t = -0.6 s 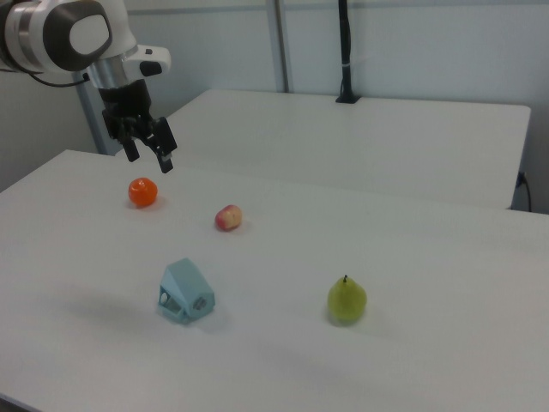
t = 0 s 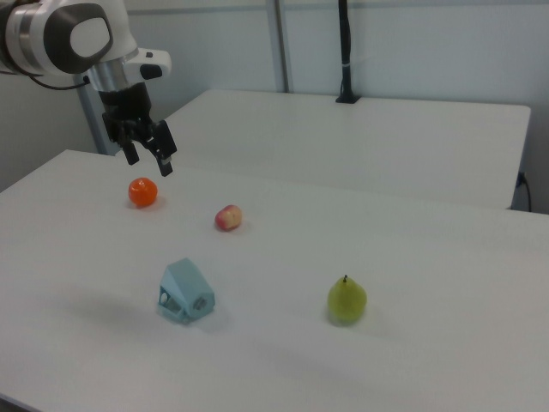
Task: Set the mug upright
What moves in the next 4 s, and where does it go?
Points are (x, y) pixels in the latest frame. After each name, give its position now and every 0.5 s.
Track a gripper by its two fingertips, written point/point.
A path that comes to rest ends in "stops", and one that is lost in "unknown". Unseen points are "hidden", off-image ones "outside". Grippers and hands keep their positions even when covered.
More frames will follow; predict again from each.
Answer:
light blue mug: (186, 291) (186, 291) (186, 291) (186, 291) (185, 289) (182, 285) (177, 278) (170, 266) (162, 255)
robot gripper: (134, 163)/(167, 173) (146, 196)/(174, 199) (158, 229)/(180, 224) (166, 257)/(183, 251) (171, 269)/(185, 265) (175, 270)/(186, 267) (175, 266)/(185, 264) (169, 256)/(184, 254) (163, 245)/(182, 244)

